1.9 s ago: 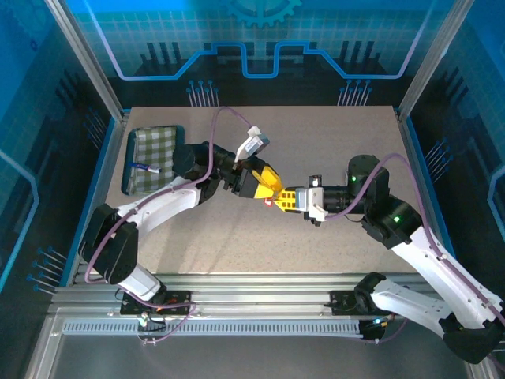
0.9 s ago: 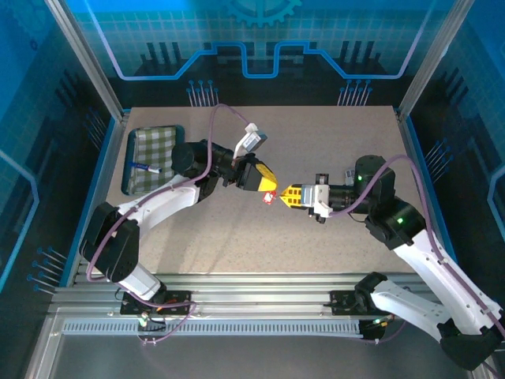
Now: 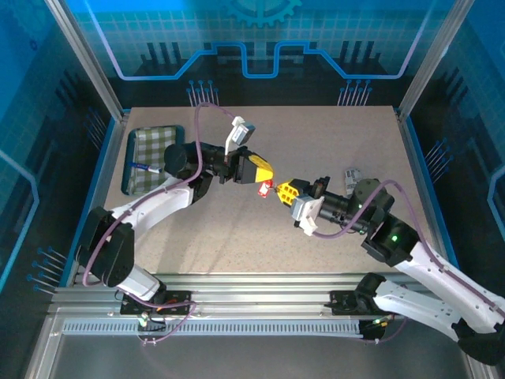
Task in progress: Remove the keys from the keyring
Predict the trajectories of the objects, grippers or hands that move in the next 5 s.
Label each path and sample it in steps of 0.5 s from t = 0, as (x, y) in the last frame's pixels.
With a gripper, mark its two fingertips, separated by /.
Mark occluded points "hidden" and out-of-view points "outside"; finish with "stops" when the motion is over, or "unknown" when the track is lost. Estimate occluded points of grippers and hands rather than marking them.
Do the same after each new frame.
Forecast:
keyring with red tag: (265, 188) (269, 183) (277, 180) (275, 179) (270, 175) (270, 166) (273, 160) (272, 162) (271, 163) stops
small metal key: (279, 189) (278, 186) (284, 181) (281, 180) (276, 175) (276, 165) (278, 158) (277, 161) stops
robot's left gripper: (272, 173)/(272, 173) (270, 164)/(265, 169) (269, 164)/(261, 172) (252, 149)/(261, 163) (249, 137)/(254, 137) (253, 157)/(256, 160) (247, 156)/(251, 166) (261, 160)/(263, 168) (265, 160)/(268, 168) (268, 161)/(269, 163) (269, 163)/(269, 163)
robot's right gripper: (279, 187)/(279, 186) (277, 182)/(277, 182) (284, 181)/(284, 180) (280, 181)/(280, 181) (274, 178)/(274, 177) (275, 166)/(276, 166) (276, 161)/(276, 160) (274, 167)/(274, 166) stops

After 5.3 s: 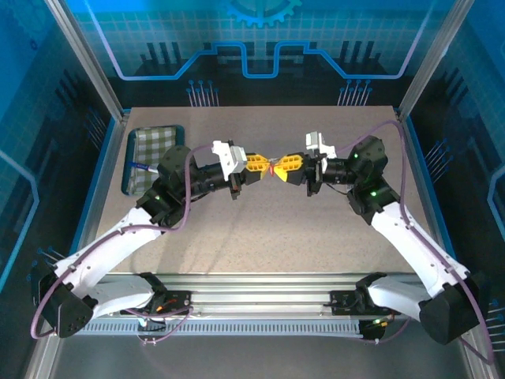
keyring with red tag: (271, 167) (269, 167) (268, 165) (268, 164) (267, 163) (270, 161) (264, 174) stops
robot's left gripper: (269, 163)/(269, 163) (267, 164)/(267, 164) (266, 164)/(266, 165) (267, 164)/(268, 164) (266, 161)/(266, 161) (259, 160)/(269, 176) (253, 155)/(259, 175) (267, 165)/(263, 182) (266, 174)/(265, 177) (264, 173)/(264, 174) (264, 170)/(264, 171)
robot's right gripper: (276, 168)/(276, 167) (272, 170)/(273, 169) (271, 168)/(272, 166) (270, 169)/(271, 167) (268, 165)/(269, 165) (275, 161)/(275, 160) (268, 178)/(268, 177) (267, 182)/(266, 181) (267, 181)/(267, 180) (269, 180)/(269, 179) (269, 175)/(269, 174)

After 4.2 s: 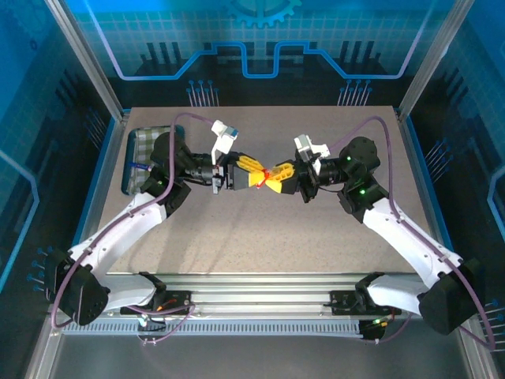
keyring with red tag: (264, 178) (264, 176) (264, 174) (263, 173) (264, 174) (267, 172) (265, 169) (263, 166) stops
small metal key: (273, 171) (273, 170) (272, 167) (270, 167) (271, 168) (272, 170) (271, 166) (270, 163) stops
robot's left gripper: (265, 172)/(264, 175) (264, 172)/(264, 172) (264, 170)/(264, 170) (263, 170)/(263, 170) (264, 171)/(264, 171) (267, 169)/(267, 170) (263, 164)/(263, 165) (262, 162)/(262, 163) stops
robot's right gripper: (267, 181)/(267, 180) (269, 177)/(269, 176) (269, 174)/(269, 174) (265, 175)/(265, 175) (264, 179)/(267, 171) (270, 179)/(277, 165) (282, 181)/(290, 172) (271, 171)/(278, 159) (269, 171)/(274, 157) (270, 166)/(272, 160) (270, 163)/(270, 163)

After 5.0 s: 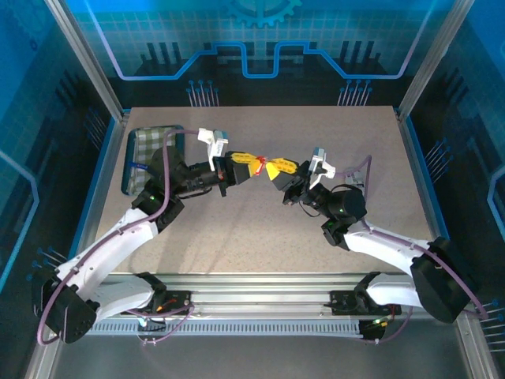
keyring with red tag: (260, 163) (261, 164) (261, 165) (264, 167) (263, 167) (262, 167) (263, 167) (269, 163) (277, 158) (278, 157) (274, 160)
small metal key: (270, 161) (270, 161) (270, 159) (273, 163) (272, 168) (269, 171) (269, 169) (276, 161) (286, 152) stops
robot's left gripper: (259, 161)/(259, 161) (259, 164)/(259, 164) (260, 168)/(260, 169) (261, 170)/(262, 170) (262, 169)/(262, 169) (260, 166)/(260, 166) (259, 166)/(259, 166) (247, 156)/(260, 175) (253, 138)/(255, 145) (264, 146)/(263, 154) (270, 150)/(269, 158)
robot's right gripper: (270, 163)/(270, 163) (270, 163)/(271, 162) (268, 160)/(268, 160) (272, 164)/(273, 163) (273, 168)/(273, 168) (269, 174)/(269, 174) (265, 171)/(265, 170) (284, 158)/(285, 157) (288, 150)/(288, 150) (284, 157)/(284, 156) (281, 157)/(281, 157)

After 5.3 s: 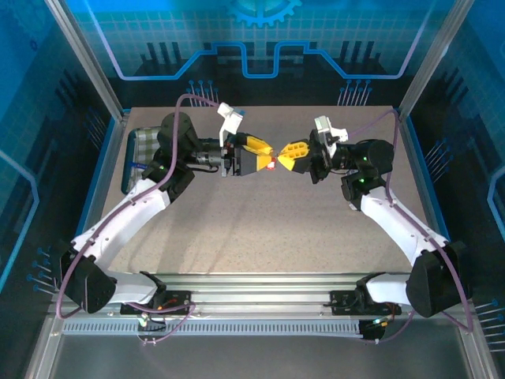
keyring with red tag: (271, 162) (271, 160) (271, 160) (266, 163) (273, 172) (274, 173) (272, 170) (270, 169) (268, 169) (269, 164) (265, 160)
small metal key: (282, 153) (282, 154) (280, 157) (278, 164) (280, 169) (279, 166) (278, 162) (277, 161) (277, 162) (273, 175) (274, 179)
robot's left gripper: (272, 151)/(271, 158) (272, 155)/(272, 155) (270, 154)/(270, 154) (270, 153)/(270, 153) (264, 142)/(262, 148) (258, 146)/(260, 152) (262, 150)/(264, 158) (267, 154)/(269, 161) (268, 158)/(268, 158) (268, 153)/(268, 153) (263, 148)/(263, 149)
robot's right gripper: (280, 157)/(280, 156) (279, 157)/(279, 156) (278, 161)/(278, 160) (277, 164)/(277, 163) (277, 170)/(277, 170) (277, 167)/(278, 166) (277, 159)/(277, 159) (276, 161)/(276, 161) (277, 161)/(277, 161) (276, 172)/(277, 171) (271, 179)/(271, 178)

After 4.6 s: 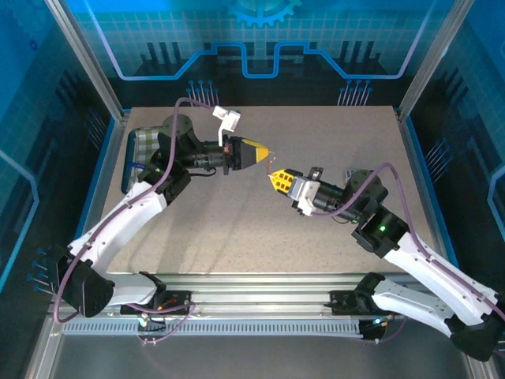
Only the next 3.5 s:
keyring with red tag: (269, 163) (264, 159) (241, 190) (228, 204) (219, 212) stops
small metal key: (272, 177) (275, 179) (285, 192) (288, 197) (289, 199) stops
robot's left gripper: (267, 151)/(268, 151) (260, 149)/(260, 149) (235, 183)/(236, 183) (222, 201)/(226, 200) (212, 192)/(228, 189) (205, 194)/(229, 189) (205, 194)/(229, 190) (182, 171)/(211, 170)
robot's right gripper: (273, 175)/(274, 174) (274, 178)/(274, 177) (287, 189)/(287, 189) (286, 195)/(287, 195) (290, 193)/(291, 193) (289, 196)/(289, 196) (299, 194)/(308, 197) (324, 166)/(352, 167)

